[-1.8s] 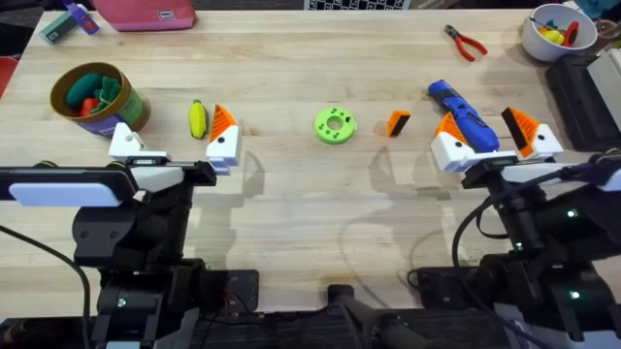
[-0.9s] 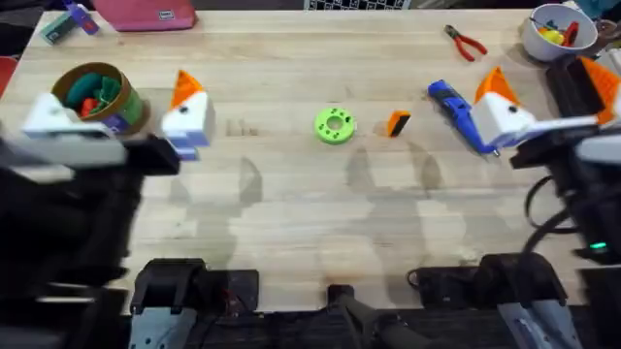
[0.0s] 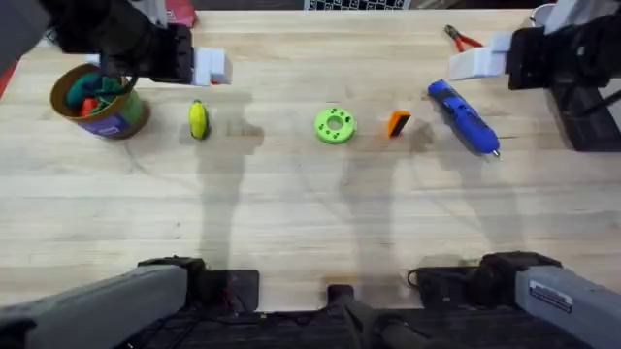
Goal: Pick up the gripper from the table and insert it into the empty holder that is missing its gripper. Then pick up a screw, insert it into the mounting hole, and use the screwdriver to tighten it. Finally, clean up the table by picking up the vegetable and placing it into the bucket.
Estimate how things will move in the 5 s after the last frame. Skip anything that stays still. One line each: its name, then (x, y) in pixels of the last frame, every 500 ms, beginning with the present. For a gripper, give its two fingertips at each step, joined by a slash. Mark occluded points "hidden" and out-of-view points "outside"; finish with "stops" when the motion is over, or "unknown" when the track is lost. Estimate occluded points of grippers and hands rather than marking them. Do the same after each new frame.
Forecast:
robot's left gripper: (160, 76)/(216, 78) (164, 115)/(211, 108) (184, 122)/(222, 117) (207, 121)/(207, 121) (206, 119)/(206, 119) (176, 63)/(176, 63) (115, 55)/(182, 47) (116, 57)/(182, 50) (116, 60)/(183, 52) (136, 42)/(204, 40) (156, 69)/(221, 71)

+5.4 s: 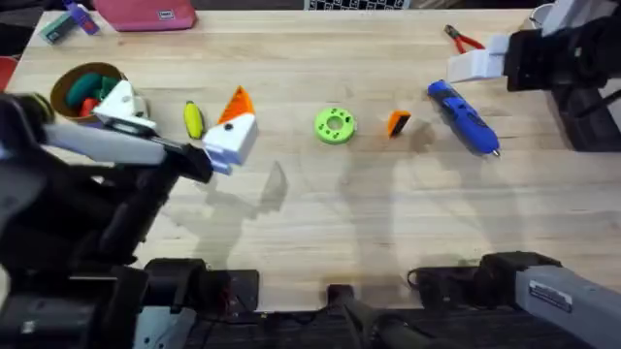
robot's left gripper: (182, 78)/(244, 91) (207, 85)/(267, 113) (238, 105)/(286, 137) (270, 134)/(306, 171) (291, 153)/(318, 200) stops
robot's right gripper: (458, 74)/(512, 71) (458, 74)/(512, 71) (458, 74)/(512, 71) (458, 74)/(512, 71) (458, 74)/(512, 71) (458, 74)/(512, 71) (458, 74)/(512, 71) (458, 74)/(512, 71) (458, 73)/(512, 70) (426, 92)/(480, 94) (391, 106)/(439, 104)

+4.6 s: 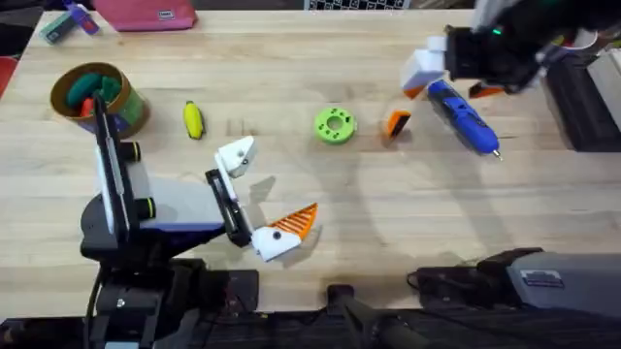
orange gripper finger with black pad: (398, 123) (398, 123) (398, 123) (398, 123) (397, 122) (405, 111) (382, 107) (352, 106) (327, 116) (317, 125) (299, 144)
robot's right gripper: (417, 91)/(471, 93) (386, 108)/(432, 107) (390, 111)/(428, 115) (389, 116)/(418, 118) (399, 120)/(401, 120) (406, 114)/(406, 114) (404, 41)/(404, 41) (353, 60)/(353, 60) (334, 119)/(334, 119) (327, 126)/(327, 126) (310, 141)/(310, 141)

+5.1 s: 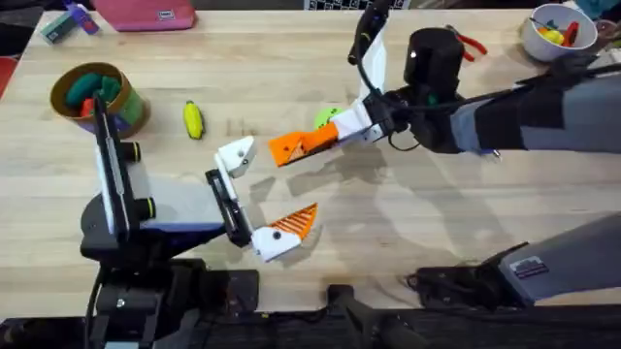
orange gripper finger with black pad: (295, 148) (281, 158) (273, 161) (271, 160) (266, 159) (260, 155) (255, 155) stops
robot's right gripper: (306, 145)/(306, 145) (290, 156)/(290, 156) (286, 154)/(286, 154) (285, 157)/(285, 157) (279, 153)/(279, 153) (270, 149)/(270, 149) (260, 150)/(260, 150) stops

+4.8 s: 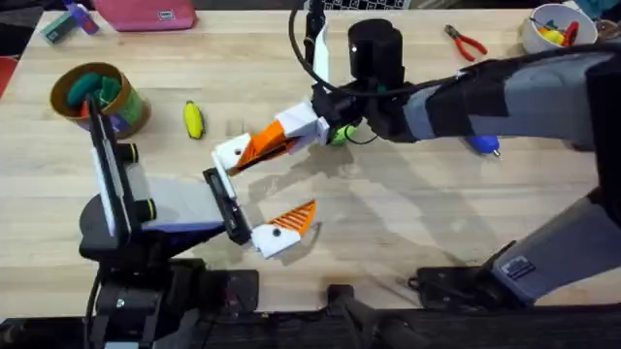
robot's right gripper: (259, 148)/(259, 148) (259, 148)/(259, 148) (251, 133)/(261, 151) (302, 93)/(321, 120) (354, 81)/(401, 73) (349, 102)/(384, 93) (344, 110)/(368, 104) (344, 115)/(360, 112) (344, 118)/(353, 117) stops

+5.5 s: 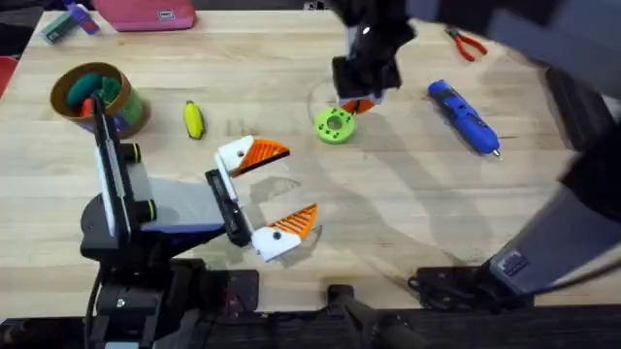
small black screw: (354, 111) (341, 95) (333, 84) hidden hidden hidden hidden hidden hidden hidden hidden
robot's right gripper: (356, 108)/(356, 108) (365, 66)/(365, 66) (321, 79)/(321, 79) (286, 93)/(286, 93) (260, 113)/(260, 113) (245, 138)/(245, 138) (237, 144)/(237, 144) (237, 146)/(237, 146) stops

